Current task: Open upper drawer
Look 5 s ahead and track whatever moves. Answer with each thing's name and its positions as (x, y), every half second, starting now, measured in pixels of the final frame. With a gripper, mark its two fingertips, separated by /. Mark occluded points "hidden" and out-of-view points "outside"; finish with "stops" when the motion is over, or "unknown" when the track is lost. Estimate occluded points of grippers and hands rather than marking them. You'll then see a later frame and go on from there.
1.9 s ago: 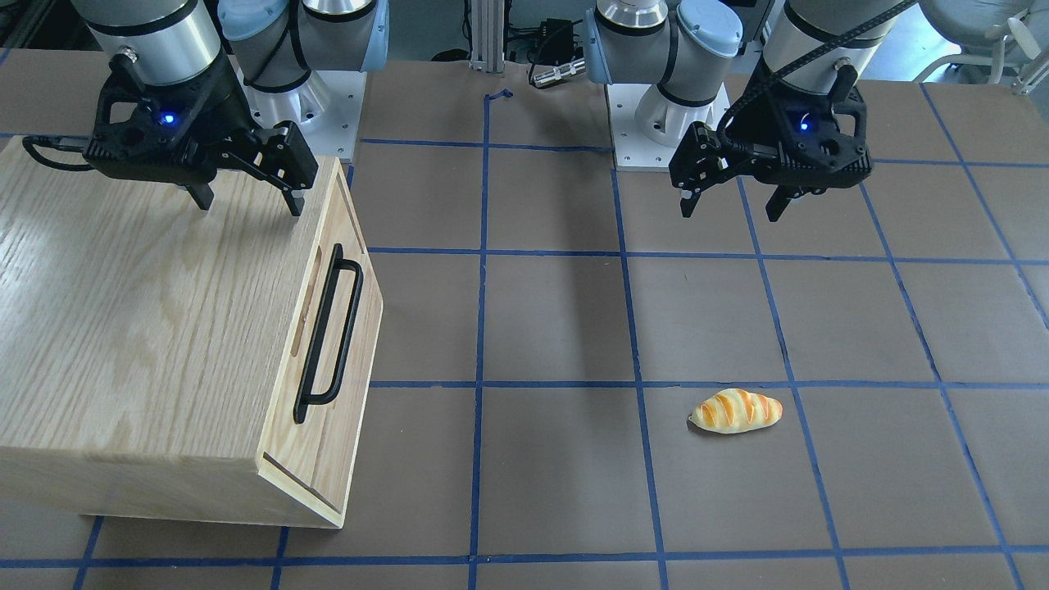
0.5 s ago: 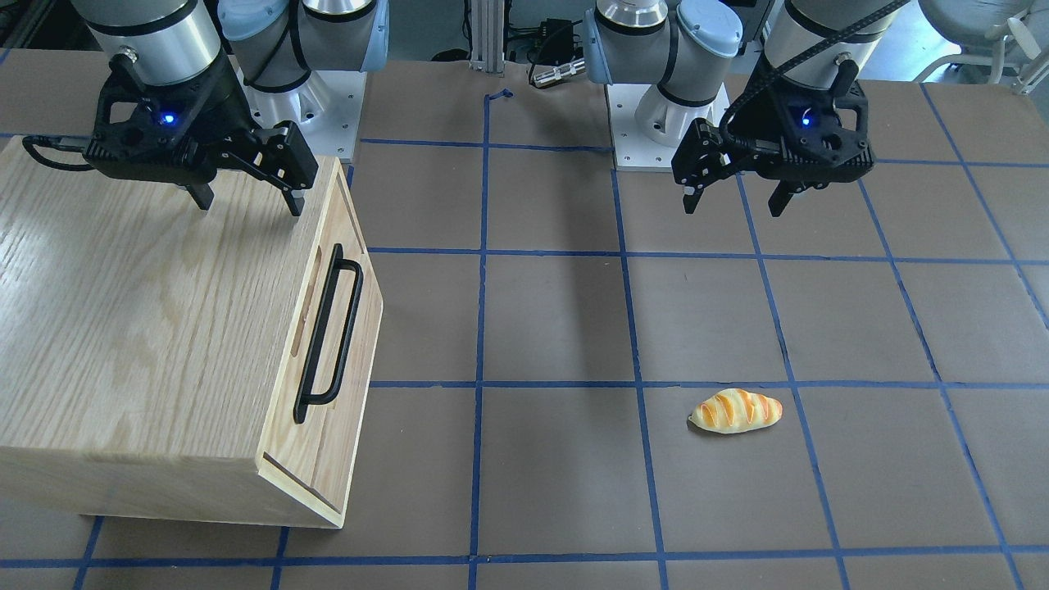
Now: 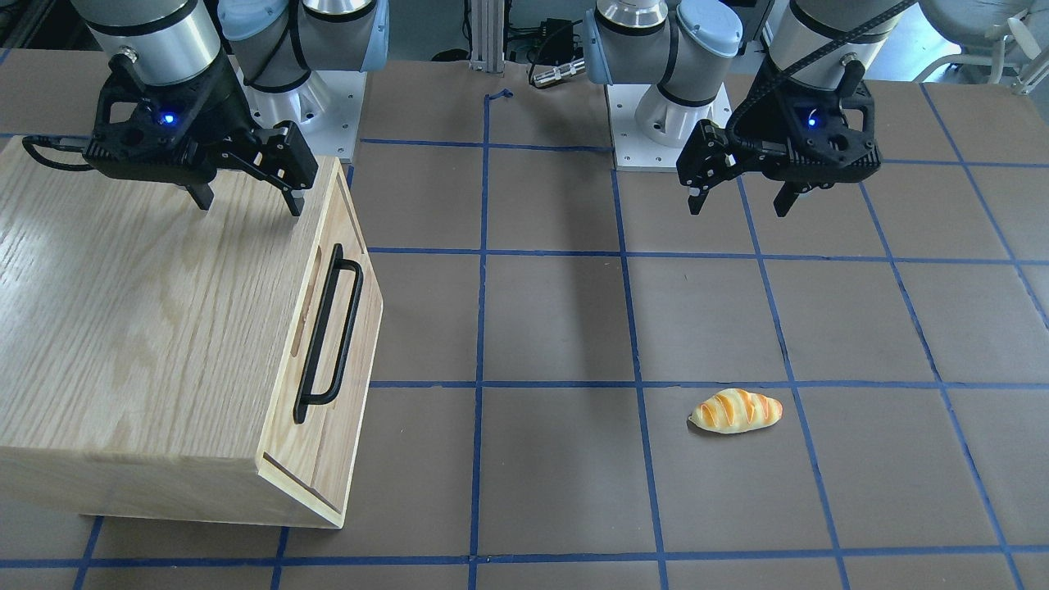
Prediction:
robot's left gripper: (772, 212)/(694, 211) (780, 209)/(702, 209) (779, 219)/(702, 220) (749, 230)/(673, 235) (678, 264)/(604, 266) (600, 281)/(526, 286) (516, 302)/(441, 307) (463, 319)/(385, 323) (432, 317)/(353, 319) (423, 318)/(346, 320) (420, 319)/(343, 322)

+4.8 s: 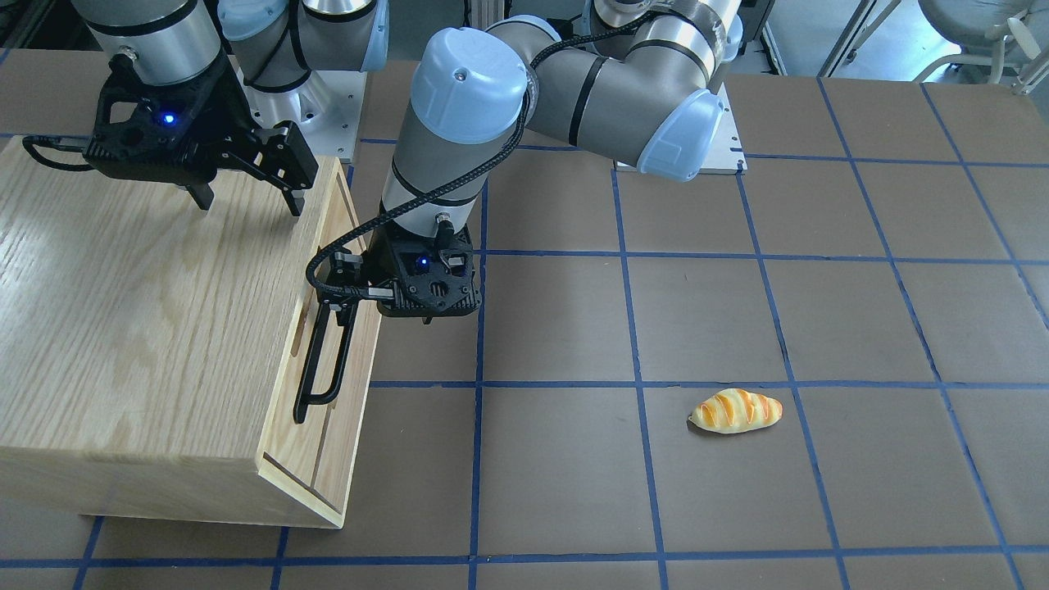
wooden upper drawer with black handle: (177, 331) (178, 331) (179, 331) (187, 331) (204, 332) (222, 333) (248, 333) (276, 334) (300, 335) (321, 336) (336, 336)
robot's left gripper: (421, 319)/(344, 321) (420, 322)/(344, 325) (421, 326)/(345, 329) (429, 331)/(353, 333) (446, 337)/(369, 339) (465, 342)/(388, 343) (492, 347)/(415, 349) (516, 355)/(439, 359) (540, 361)/(464, 365) (558, 367)/(482, 371) (577, 369)/(501, 375)

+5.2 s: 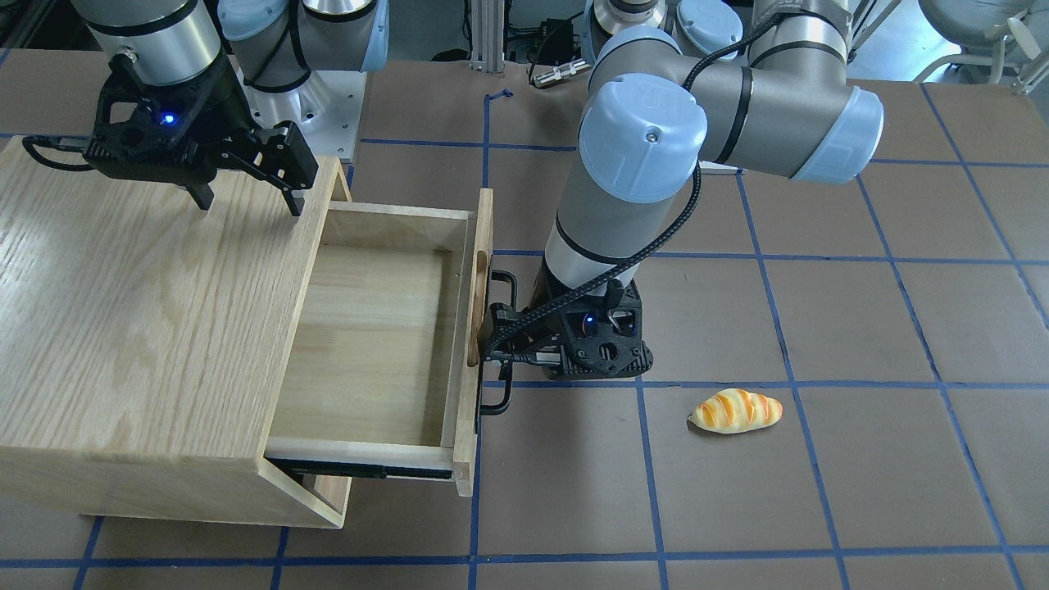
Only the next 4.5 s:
wooden upper drawer with black handle: (343, 336) (349, 336) (361, 337) stops
robot's left gripper: (581, 369)/(504, 374) (587, 369)/(510, 375) (601, 372)/(525, 379) (605, 359)/(528, 366) (619, 321)/(538, 327) (713, 285)/(627, 283) (846, 259)/(760, 258) (827, 272)/(746, 274) (800, 239)/(717, 240) (787, 229)/(707, 228)

